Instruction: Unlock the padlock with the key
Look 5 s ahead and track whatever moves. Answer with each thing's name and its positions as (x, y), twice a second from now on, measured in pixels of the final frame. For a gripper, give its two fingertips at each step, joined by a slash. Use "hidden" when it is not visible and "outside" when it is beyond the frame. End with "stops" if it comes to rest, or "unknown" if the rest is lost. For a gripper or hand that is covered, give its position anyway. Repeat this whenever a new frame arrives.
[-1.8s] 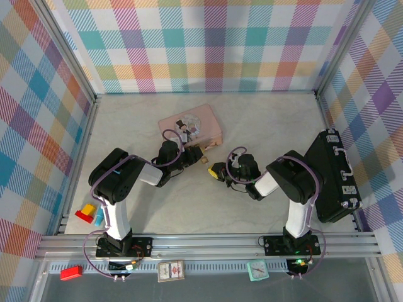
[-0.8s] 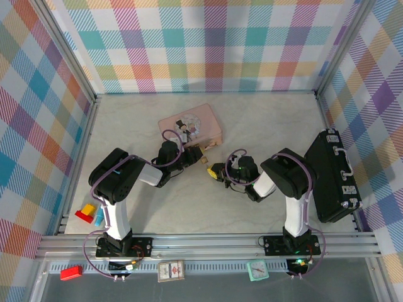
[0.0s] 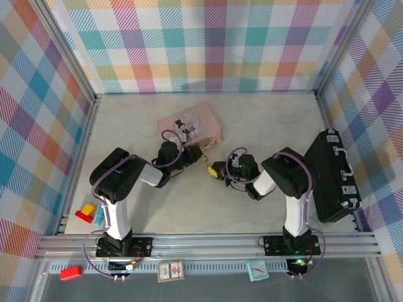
robot's right gripper: (209, 166)/(209, 166) (209, 166)/(209, 166) (209, 163)/(209, 163) (209, 162)/(209, 163) (210, 162)/(210, 163) (216, 153)/(224, 157) (207, 171)/(216, 167) (206, 174)/(214, 169) (205, 176)/(212, 170) (208, 172)/(211, 169) (210, 171)/(210, 171)

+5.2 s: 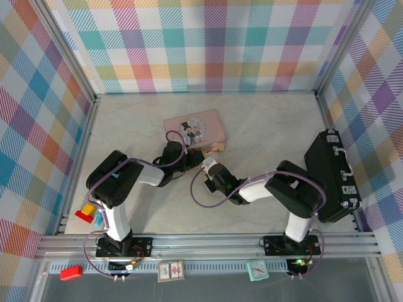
robot's left gripper: (204, 156)/(204, 156) (203, 157)/(208, 154) (186, 167)/(196, 160) (174, 161)/(188, 154) (167, 159)/(183, 153) (168, 156)/(183, 150) (169, 157)/(184, 151) (169, 157)/(184, 151) (163, 140)/(180, 133) (165, 146)/(181, 140) (174, 150)/(189, 143)
robot's right gripper: (210, 172)/(210, 172) (210, 173)/(210, 173) (209, 174)/(209, 174) (209, 173)/(211, 173) (208, 172)/(212, 172) (207, 166)/(212, 166) (204, 166)/(211, 164) (205, 165)/(211, 164) (204, 165)/(209, 164) (201, 164)/(205, 165) (202, 163)/(205, 164)

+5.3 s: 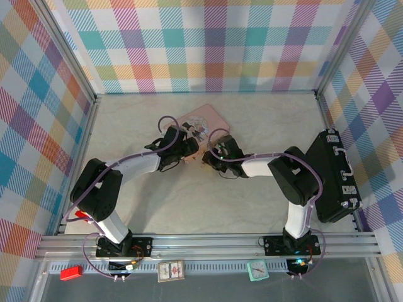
brass padlock: (205, 161) (206, 155) (205, 158) (205, 158) (206, 157) (207, 156) (210, 153) (217, 147) (224, 156) (222, 175) (215, 192)
small silver key: (203, 167) (201, 162) (201, 164) (202, 164) (202, 163) (203, 162) (205, 159) (213, 154) (220, 164) (220, 184) (214, 200)
robot's left gripper: (180, 153)/(194, 146) (182, 154)/(196, 147) (182, 154)/(196, 147) (182, 154)/(196, 147) (182, 154)/(196, 147) (182, 154)/(196, 147) (182, 154)/(196, 147) (182, 154)/(196, 147) (177, 150)/(192, 143) (160, 152)/(177, 144) (150, 165)/(168, 159)
robot's right gripper: (204, 158)/(207, 160) (211, 151)/(213, 152) (209, 151)/(211, 153) (210, 153)/(212, 154) (209, 153)/(210, 154) (211, 152)/(211, 152) (214, 148)/(214, 148) (221, 139)/(221, 139) (226, 147)/(226, 147) (223, 175)/(223, 175) (213, 186)/(213, 186)

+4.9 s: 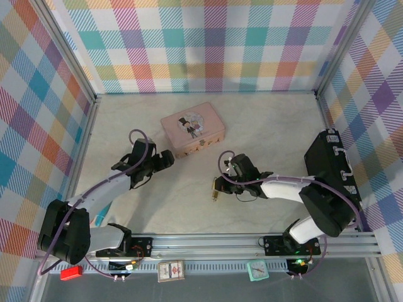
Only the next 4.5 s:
robot's left gripper: (150, 164)/(169, 157) (150, 162)/(168, 155) (145, 162)/(164, 154) (140, 159)/(161, 153) (113, 157)/(136, 146) (101, 158)/(124, 146) (113, 158)/(135, 151) (125, 152)/(146, 150) stops
robot's right gripper: (215, 186)/(215, 186) (212, 186)/(212, 187) (215, 188)/(218, 188) (224, 177)/(228, 176) (248, 150)/(259, 147) (251, 154)/(273, 147) (256, 153)/(280, 149) (262, 153)/(285, 151) (265, 149)/(286, 148) (265, 146)/(286, 146)

